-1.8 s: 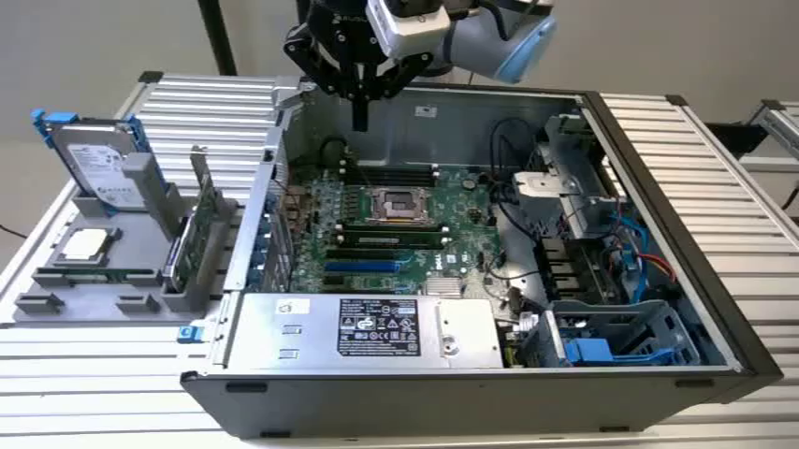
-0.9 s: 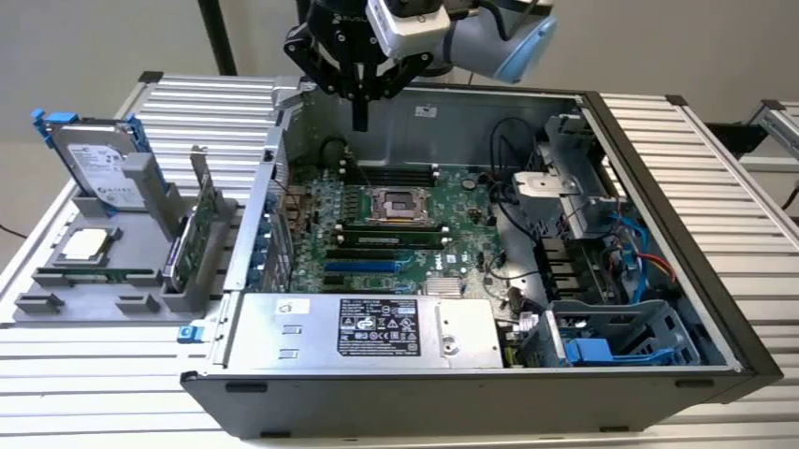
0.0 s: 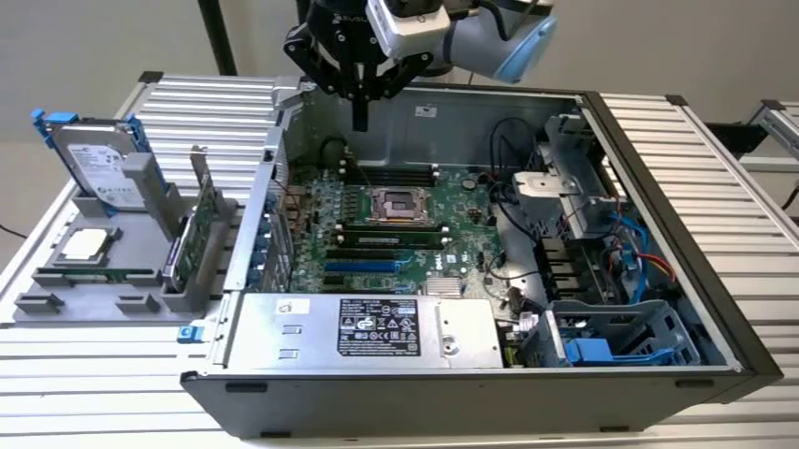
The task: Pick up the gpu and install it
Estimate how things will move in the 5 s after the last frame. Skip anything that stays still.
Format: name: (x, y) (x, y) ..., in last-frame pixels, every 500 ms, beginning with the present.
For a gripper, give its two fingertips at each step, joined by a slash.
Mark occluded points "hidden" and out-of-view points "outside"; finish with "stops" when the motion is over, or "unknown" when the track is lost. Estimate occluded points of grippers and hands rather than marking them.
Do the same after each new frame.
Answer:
gripper: (360, 128)/(360, 128) (358, 128)/(358, 128) (352, 128)/(352, 128) (343, 127)/(343, 127) (335, 127)/(335, 127) (327, 127)/(327, 127) (319, 127)/(319, 127) (312, 127)/(312, 127) (305, 126)/(305, 126) (298, 126)/(298, 126) (291, 126)/(291, 126)

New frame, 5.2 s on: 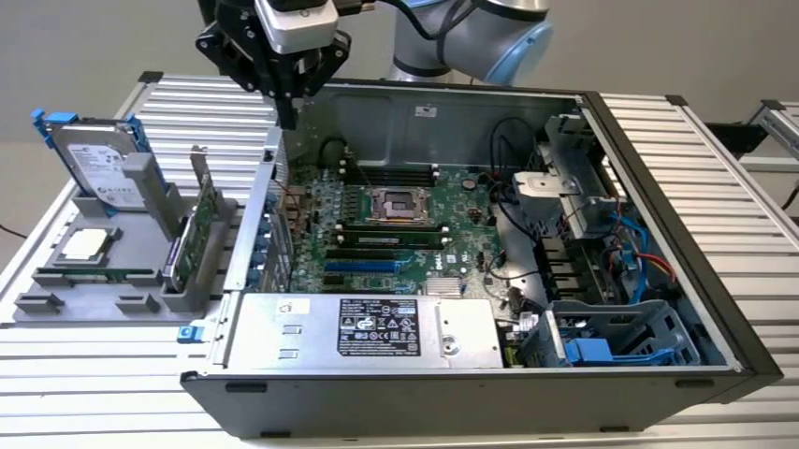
gripper: (289, 126)/(289, 126) (282, 126)/(282, 126) (276, 125)/(276, 125) (269, 125)/(269, 125) (263, 125)/(263, 125) (256, 125)/(256, 125) (250, 125)/(250, 125) (244, 125)/(244, 125) (238, 124)/(238, 124) (232, 124)/(232, 124) (227, 124)/(227, 124)

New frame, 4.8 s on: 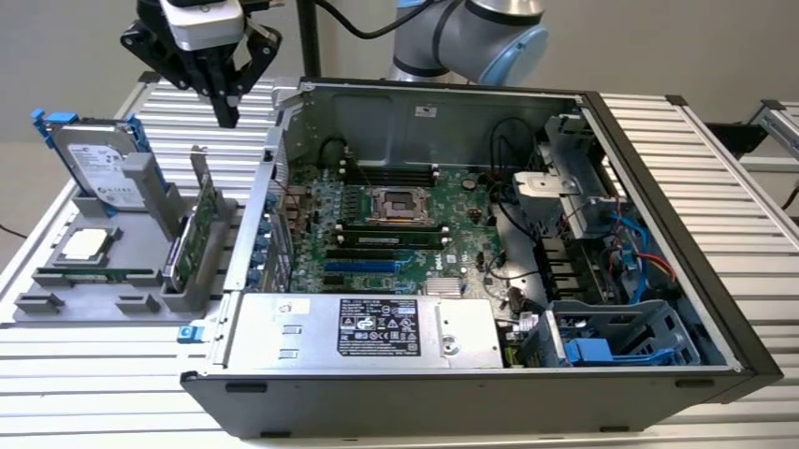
gripper: (229, 124)/(229, 124) (225, 124)/(225, 124) (221, 124)/(221, 124) (216, 124)/(216, 124) (211, 124)/(211, 124) (207, 124)/(207, 124) (204, 124)/(204, 124) (200, 123)/(200, 123) (194, 123)/(194, 123) (188, 123)/(188, 123) (181, 123)/(181, 123)

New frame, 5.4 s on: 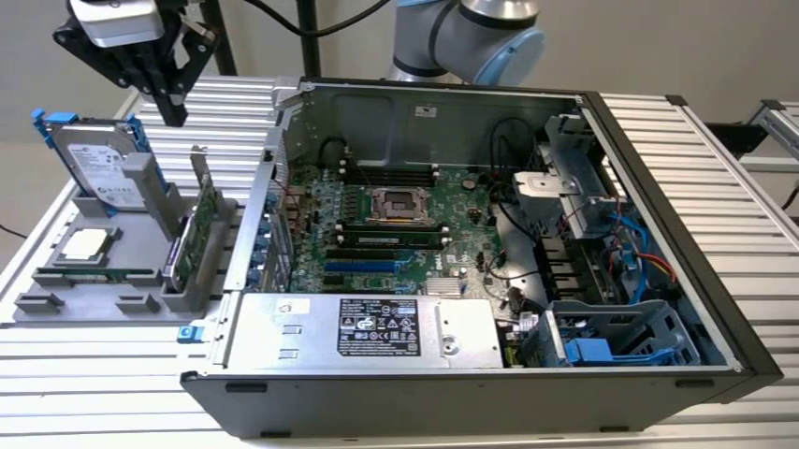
gripper: (176, 123)/(176, 123) (170, 123)/(170, 123) (165, 122)/(165, 122) (161, 122)/(161, 122) (156, 122)/(156, 122) (151, 122)/(151, 122) (146, 122)/(146, 122) (141, 122)/(141, 122) (136, 122)/(136, 122) (131, 121)/(131, 121) (126, 121)/(126, 121)

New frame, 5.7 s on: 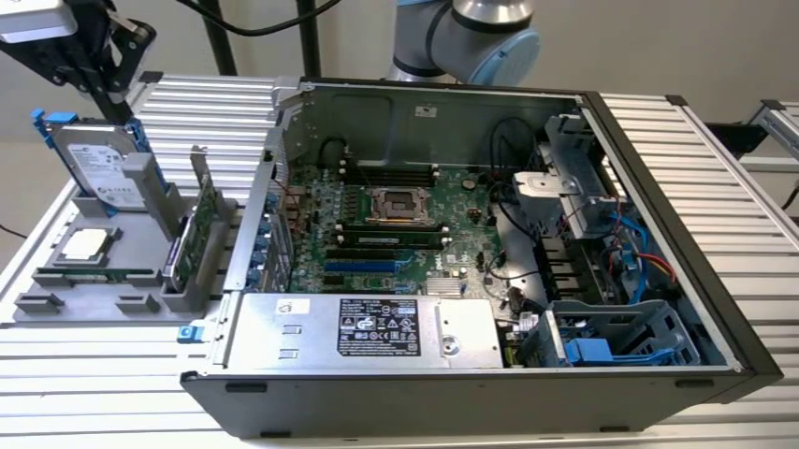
gripper: (119, 121)/(119, 121) (115, 121)/(115, 121) (111, 121)/(111, 121) (107, 121)/(107, 121) (103, 121)/(103, 121) (100, 121)/(100, 121) (97, 121)/(97, 121) (93, 120)/(93, 120) stops

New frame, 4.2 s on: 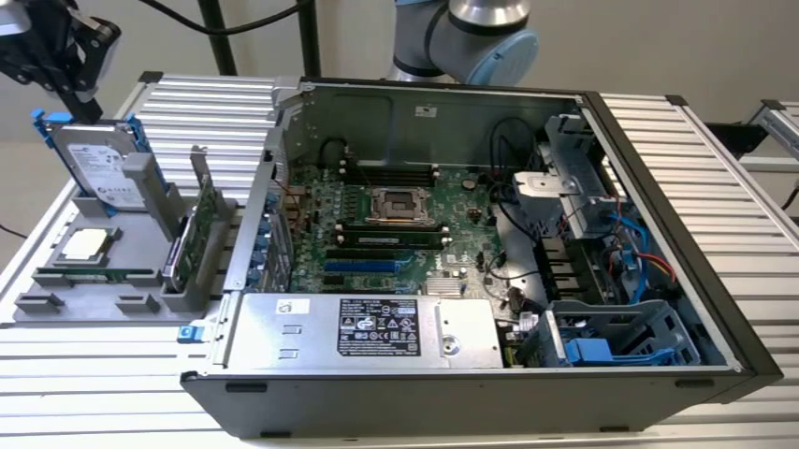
gripper: (89, 120)/(89, 120) (87, 120)/(87, 120) (88, 120)/(88, 120) (89, 120)/(89, 120) (90, 120)/(90, 120) (90, 120)/(90, 120) (128, 112)/(36, 107) stops

